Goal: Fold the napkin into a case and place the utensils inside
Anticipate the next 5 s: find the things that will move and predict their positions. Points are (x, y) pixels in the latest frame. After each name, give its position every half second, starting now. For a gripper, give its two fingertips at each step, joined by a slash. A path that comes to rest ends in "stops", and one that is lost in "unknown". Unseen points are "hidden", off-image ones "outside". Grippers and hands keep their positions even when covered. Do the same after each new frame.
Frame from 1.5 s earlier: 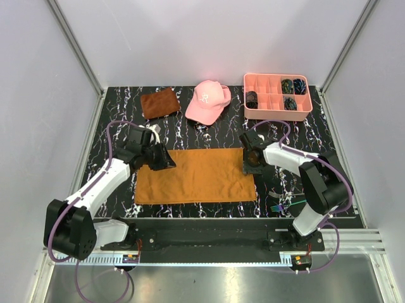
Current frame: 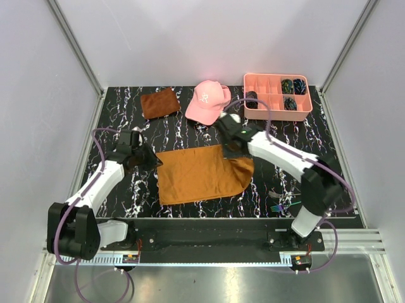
orange napkin: (202, 174) (196, 175) (190, 175) (185, 175) (184, 175) (184, 175) (184, 175) (184, 175) (184, 175) (184, 175) (184, 181)
robot's left gripper: (161, 163)/(162, 163) (160, 173)/(160, 173) (159, 179)/(159, 179) (159, 178)/(159, 178) (159, 178)/(159, 178) (159, 178)/(159, 178) (147, 176)/(155, 169) (157, 163)/(165, 158) (163, 161)/(168, 157) (164, 158)/(168, 154) (163, 158)/(168, 154)
robot's right gripper: (227, 156)/(227, 156) (196, 164)/(196, 164) (182, 166)/(182, 166) (174, 168)/(174, 168) (169, 162)/(169, 162) (167, 167)/(167, 167) (162, 172)/(176, 173) (186, 160)/(202, 159) (180, 168)/(194, 167) (177, 173)/(187, 173) (181, 206)/(189, 204)

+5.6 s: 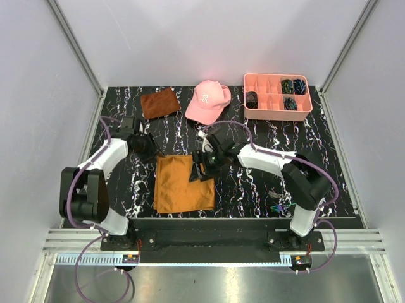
orange napkin: (184, 183) (188, 182) (199, 180) (200, 180) (200, 180) (200, 180) (199, 178) (198, 177) (198, 177) (201, 171) (204, 166)
robot's left gripper: (157, 160)/(164, 156) (155, 161)/(163, 157) (165, 162)/(171, 160) (168, 162)/(174, 161) (167, 162)/(174, 161) (169, 162)/(171, 162) (170, 158)/(170, 158) (164, 157)/(167, 156) (157, 150)/(170, 148) (167, 158)/(183, 156) (167, 166)/(182, 164)
robot's right gripper: (190, 181)/(201, 180) (208, 187)/(212, 188) (217, 175)/(226, 176) (215, 174)/(224, 174) (216, 177)/(224, 177) (215, 177)/(223, 178) (214, 178)/(223, 179) (213, 182)/(218, 183) (222, 187)/(225, 187) (224, 146)/(235, 147) (225, 177)/(236, 178)

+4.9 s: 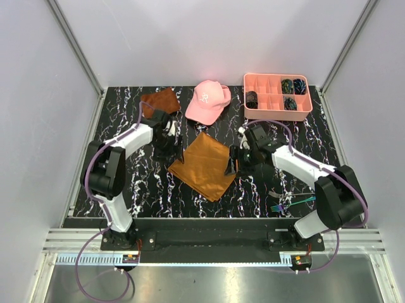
orange napkin: (204, 166) (204, 166) (207, 169) (210, 173) (211, 175) (211, 174) (210, 174) (209, 175) stops
robot's left gripper: (168, 163)/(183, 162) (166, 168)/(177, 166) (172, 172)/(172, 172) (182, 193)/(182, 193) (180, 192)/(180, 192) (180, 192)/(180, 192) (179, 172)/(181, 171) (193, 180)/(193, 180) (186, 194)/(187, 194) (173, 197)/(181, 194) (177, 197)/(179, 196)
robot's right gripper: (224, 174)/(236, 176) (220, 179)/(229, 181) (226, 173)/(235, 176) (231, 160)/(240, 162) (235, 155)/(238, 156) (233, 152)/(236, 152) (220, 156)/(229, 157) (229, 195)/(233, 196) (229, 194)/(237, 196) (235, 199)/(242, 203) (236, 202)/(241, 205)

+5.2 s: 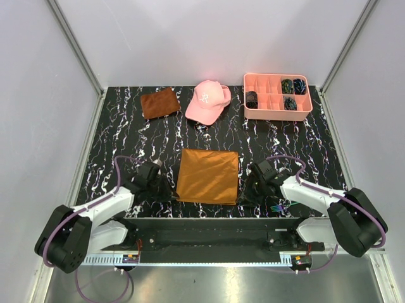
robot's right gripper: (236, 201)/(240, 204) (233, 198)/(238, 202) (233, 198)/(237, 201) (234, 202)/(237, 204) (235, 201)/(235, 201) (234, 198)/(234, 198) (211, 169)/(211, 169) (195, 155)/(195, 155) (191, 154)/(191, 154) (189, 153)/(189, 153) (187, 152)/(187, 152)

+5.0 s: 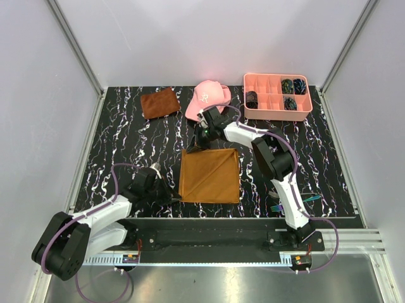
robot's left gripper: (181, 198)/(181, 198) (175, 202)/(181, 197) (168, 203)/(176, 197) (185, 181)/(188, 179) (189, 186)/(190, 185) (185, 194)/(187, 194) (185, 196)/(186, 196) (181, 173)/(188, 170) (177, 159)/(187, 155) (179, 155)/(188, 151) (179, 155)/(185, 152)
robot's right gripper: (187, 152)/(187, 152) (187, 153)/(188, 153) (187, 153)/(188, 153) (185, 147)/(197, 151) (215, 148)/(219, 149) (222, 150)/(225, 152) (223, 152)/(226, 153) (225, 145)/(231, 148) (227, 151)/(231, 152) (227, 152)/(230, 154) (227, 146)/(231, 148)

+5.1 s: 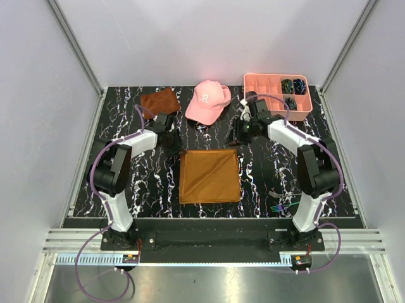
robot's left gripper: (179, 155)/(186, 152) (179, 155)/(188, 152) (175, 159)/(186, 156) (179, 155)/(189, 153) (178, 156)/(185, 155) (177, 157)/(181, 157) (178, 156)/(180, 156) (178, 156)/(180, 156) (180, 155)/(183, 155) (158, 146)/(168, 138) (135, 158)/(145, 147)
robot's right gripper: (225, 144)/(229, 145) (214, 157)/(219, 158) (216, 161)/(221, 162) (215, 161)/(220, 162) (214, 160)/(219, 161) (206, 168)/(211, 168) (185, 182)/(188, 182) (181, 191)/(182, 191) (185, 193)/(187, 193) (174, 192)/(184, 191) (176, 197)/(189, 193)

